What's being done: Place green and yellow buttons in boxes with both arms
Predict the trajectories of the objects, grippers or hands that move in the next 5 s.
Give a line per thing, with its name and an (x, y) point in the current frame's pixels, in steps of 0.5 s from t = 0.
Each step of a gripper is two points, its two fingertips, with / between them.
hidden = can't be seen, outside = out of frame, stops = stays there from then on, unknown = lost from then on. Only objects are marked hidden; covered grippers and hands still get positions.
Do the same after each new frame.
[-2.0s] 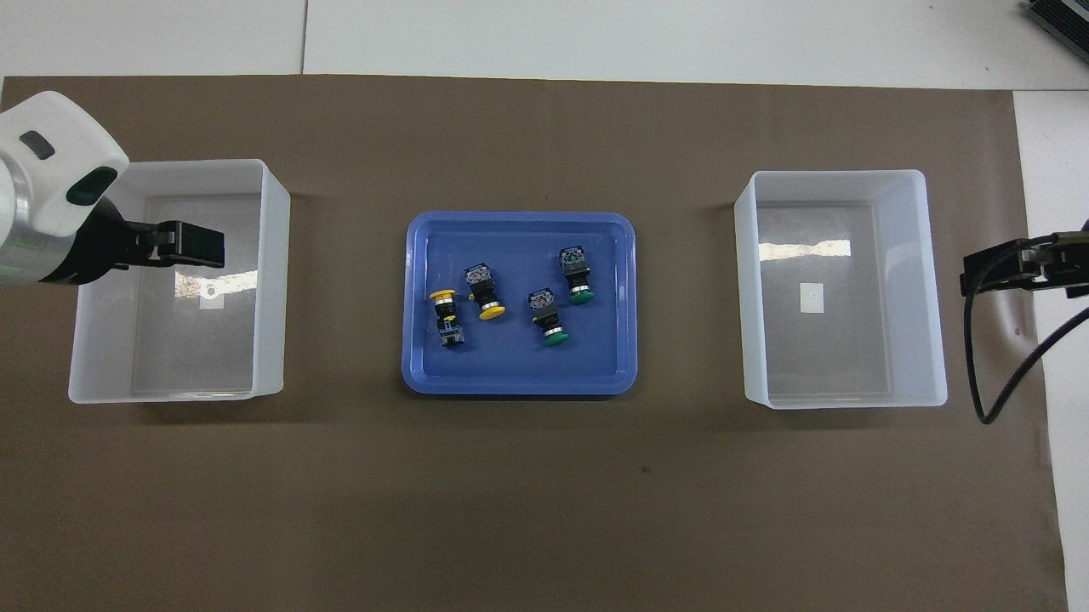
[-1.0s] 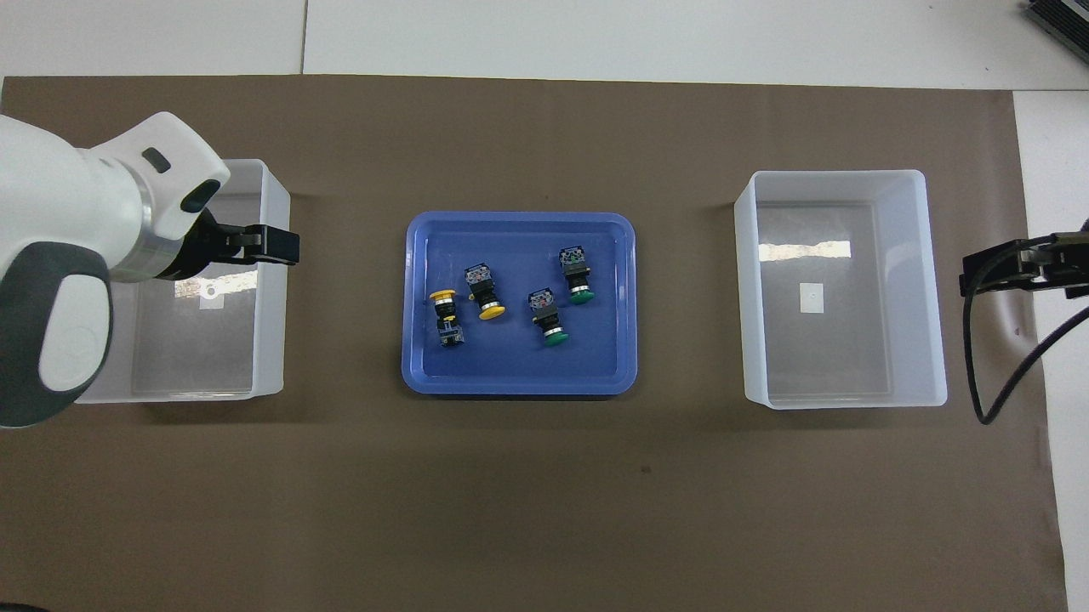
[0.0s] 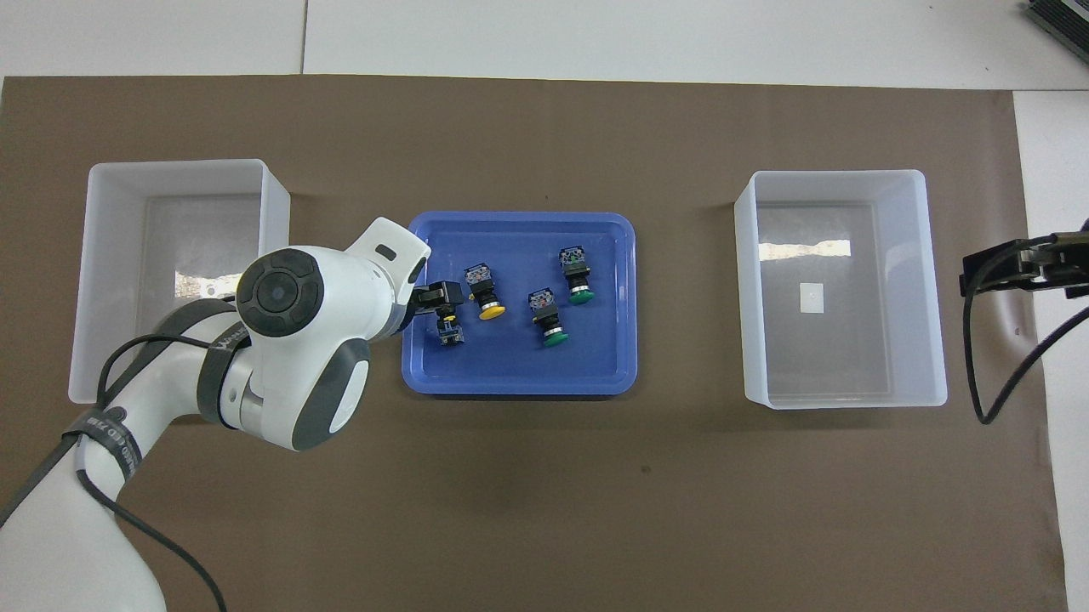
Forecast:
yellow push button: (447, 318) (447, 318) (447, 318) (443, 308) (396, 266) (325, 244) (260, 260) (240, 270) (218, 250) (224, 273) (228, 275)
robot's left gripper: (441, 294)/(381, 307) (469, 302)/(413, 318) (468, 315)/(435, 325) (457, 309)/(438, 316) (376, 243)/(355, 252) (252, 229)/(229, 234) (243, 266)/(222, 268) (249, 282)/(228, 284) (229, 257)/(206, 259) (244, 253)/(182, 258) (276, 229)/(211, 238)
robot's right gripper: (1070, 281)/(970, 280) (1070, 281)/(970, 280) (1070, 281)/(970, 280) (1070, 281)/(970, 280) (1069, 281)/(969, 280) (1027, 279)/(929, 284) (839, 286)/(756, 296) (651, 291)/(581, 302) (565, 303)/(505, 320) (567, 293)/(514, 314) (556, 301)/(523, 315)

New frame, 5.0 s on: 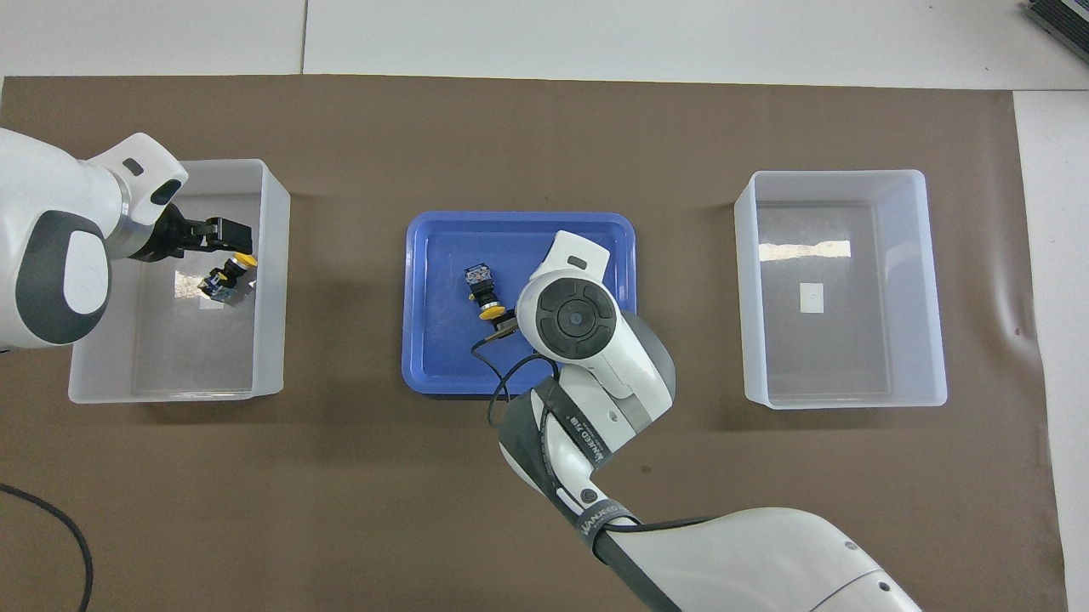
yellow push button: (485, 291) (485, 291) (485, 291) (485, 291) (485, 291) (476, 280) (410, 238) (275, 213) (186, 233) (169, 266) (169, 300)
green push button: hidden hidden (721, 243) (772, 237) (803, 250) (817, 266) (813, 272) (813, 272) hidden (813, 272) (813, 272)
robot's left gripper: (286, 229)/(222, 238) (394, 227)/(337, 250) (475, 249)/(430, 274) (498, 260)/(456, 283) (499, 274)/(467, 291) (494, 274)/(470, 287) (428, 221)/(403, 239) (292, 204)/(261, 218) (191, 224)/(159, 229) (189, 279)/(159, 281) (185, 282)/(136, 285)
robot's right gripper: (555, 302)/(526, 315) (591, 286)/(566, 295) (733, 231)/(705, 242) (806, 228)/(781, 242) (827, 245)/(804, 258) (832, 252)/(806, 265) (850, 229)/(795, 254) (842, 210)/(783, 232) (679, 230)/(616, 248) (587, 264)/(532, 287) (602, 246)/(551, 275)

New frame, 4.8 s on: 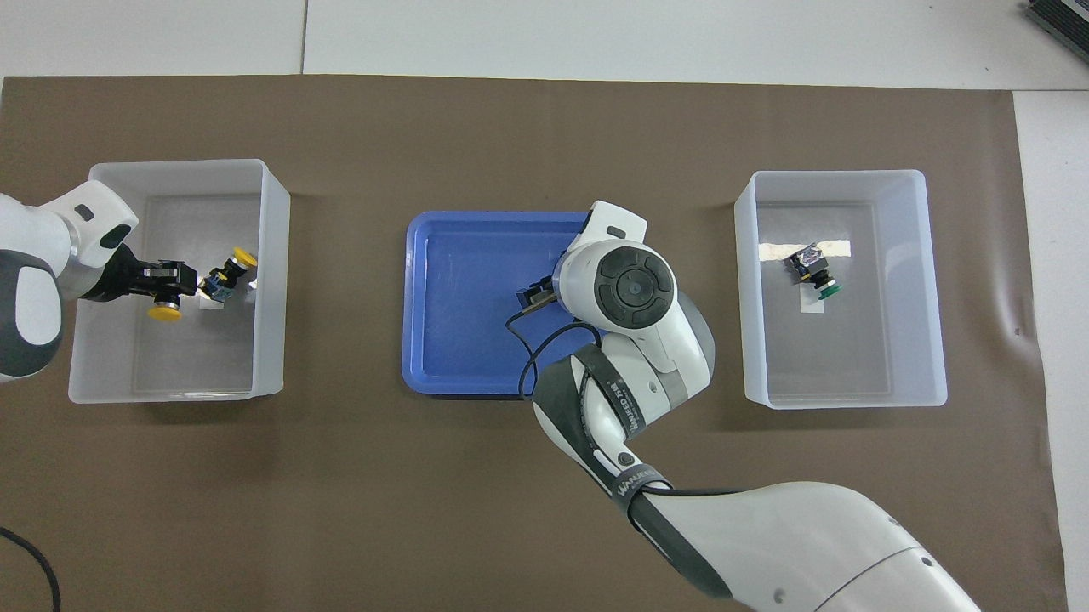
yellow push button: (167, 294) (172, 311) (175, 321) stops
green push button: hidden hidden hidden (751, 238) (815, 258) (797, 298) (791, 311) stops
robot's left gripper: (184, 286)/(150, 288) (169, 273)/(113, 275) (169, 261)/(91, 256) (182, 274)/(95, 270) (201, 275)/(114, 273) (176, 269)/(87, 270) (127, 263)/(33, 264) (131, 262)/(39, 262) (137, 254)/(45, 253) (141, 247)/(49, 246) (146, 247)/(53, 245)
robot's right gripper: (604, 249)/(552, 277) (590, 255)/(560, 272) (620, 237)/(595, 250) (790, 212)/(762, 225) (825, 264)/(801, 276) (849, 263)/(797, 288) (894, 232)/(821, 246) (969, 254)/(881, 251) (1041, 291)/(945, 282) (1047, 292)/(951, 281) (1051, 291)/(954, 282)

